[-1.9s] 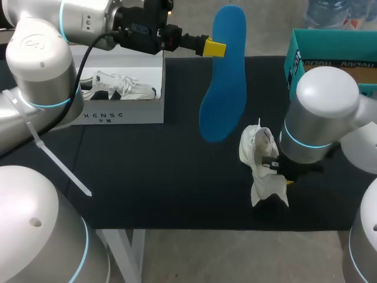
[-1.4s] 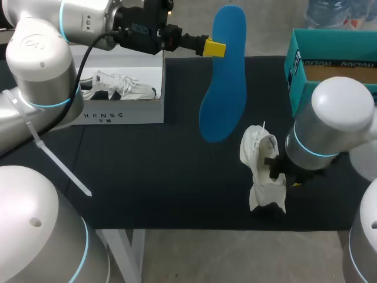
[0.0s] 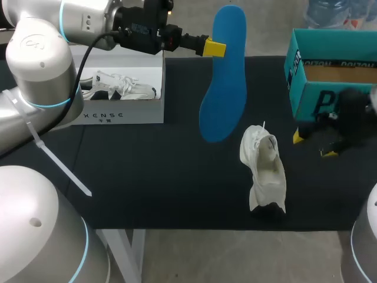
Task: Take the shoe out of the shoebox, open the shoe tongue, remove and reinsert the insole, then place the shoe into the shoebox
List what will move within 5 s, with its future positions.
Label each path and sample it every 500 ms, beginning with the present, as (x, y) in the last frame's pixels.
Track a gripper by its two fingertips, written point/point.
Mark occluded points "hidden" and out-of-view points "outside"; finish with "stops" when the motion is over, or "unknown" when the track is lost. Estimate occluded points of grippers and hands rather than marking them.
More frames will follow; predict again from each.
blue and black insole: (224, 77) (224, 77) (224, 77) (224, 77) (224, 77) (224, 77) (230, 74) (236, 94) (238, 131) (241, 144) (244, 157)
robot's left gripper: (224, 50)/(224, 51) (224, 50)/(224, 51) (224, 50)/(224, 51) (224, 50)/(224, 51) (224, 50)/(224, 51) (224, 50)/(224, 51) (226, 51)/(226, 51) (235, 64)/(235, 66) (235, 122)/(235, 124) (233, 160)/(232, 162) (232, 168)/(231, 170)
robot's right gripper: (295, 142)/(319, 152) (303, 136)/(314, 153) (292, 136)/(288, 158) (268, 141)/(265, 164) (268, 137)/(264, 160) (275, 129)/(271, 153) stops

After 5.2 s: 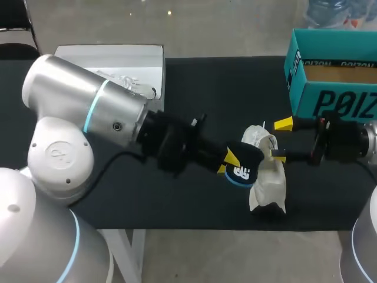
blue and black insole: (245, 162) (257, 159) (265, 154) (270, 150) (271, 146) (271, 147) (271, 150) stops
robot's left gripper: (238, 167)/(237, 168) (250, 166)/(249, 167) (265, 163)/(264, 164) (269, 158)/(268, 159) (271, 157)/(270, 158) (264, 141)/(248, 163) (245, 122)/(218, 148) (248, 110)/(219, 135) (249, 109)/(219, 133) (262, 87)/(227, 102) (289, 78)/(252, 91)
robot's right gripper: (274, 128)/(271, 152) (274, 128)/(271, 152) (274, 128)/(271, 152) (273, 135)/(272, 145) (272, 140)/(272, 141) stops

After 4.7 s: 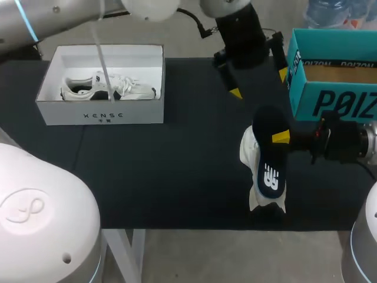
robot's left gripper: (278, 80)/(242, 95) (289, 74)/(252, 87) (265, 91)/(229, 107) (230, 110)/(203, 134) (230, 115)/(213, 143) (242, 129)/(230, 157) (256, 137)/(248, 163) (267, 137)/(261, 157) (273, 140)/(269, 152) (272, 146)/(271, 150) (272, 147)/(271, 148)

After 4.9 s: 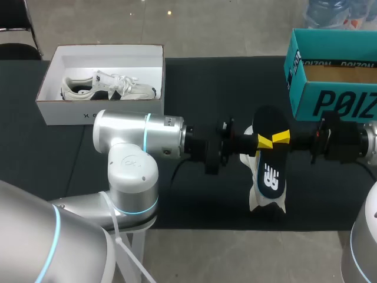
blue and black insole: (271, 151) (271, 154) (270, 157) (265, 161) (265, 154) (267, 153) (267, 162) (266, 179) (263, 189) (269, 187) (277, 182)
robot's left gripper: (272, 147)/(271, 149) (272, 146)/(272, 148) (270, 149)/(269, 150) (265, 156)/(265, 158) (265, 146)/(265, 147) (265, 144)/(265, 145) (268, 151)/(267, 153) (265, 173)/(264, 175) (260, 186)/(259, 188) (268, 184)/(268, 186) (277, 180)/(277, 182)
robot's right gripper: (272, 140)/(272, 141) (273, 140)/(272, 141) (287, 134)/(284, 151) (328, 149)/(331, 163) (338, 141)/(347, 157) (354, 153)/(365, 152) (352, 153)/(366, 146) stops

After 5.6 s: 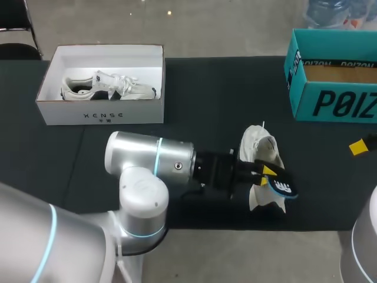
blue and black insole: (275, 177) (274, 173) (273, 169) (273, 174) (274, 170) (273, 169) (272, 166) (272, 163) stops
robot's left gripper: (276, 177)/(276, 179) (274, 175)/(274, 176) (272, 167)/(272, 169) (276, 161)/(273, 176) (280, 172)/(279, 177) (279, 173)/(279, 175) (275, 168)/(275, 170) (281, 157)/(276, 169) (278, 161)/(274, 171) (276, 171)/(276, 173) (274, 168)/(273, 169)

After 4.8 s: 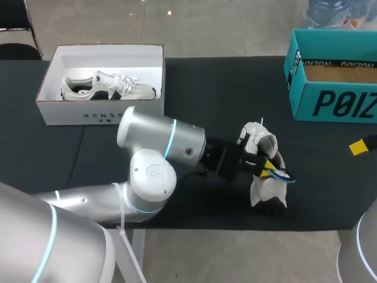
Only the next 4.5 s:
robot's left gripper: (275, 171)/(274, 172) (272, 168)/(271, 169) (277, 161)/(272, 172) (279, 167)/(275, 175) (275, 173)/(275, 174) (271, 167)/(270, 168) (275, 165)/(270, 173) (282, 144)/(266, 171) (283, 142)/(262, 167) (269, 158)/(255, 165)

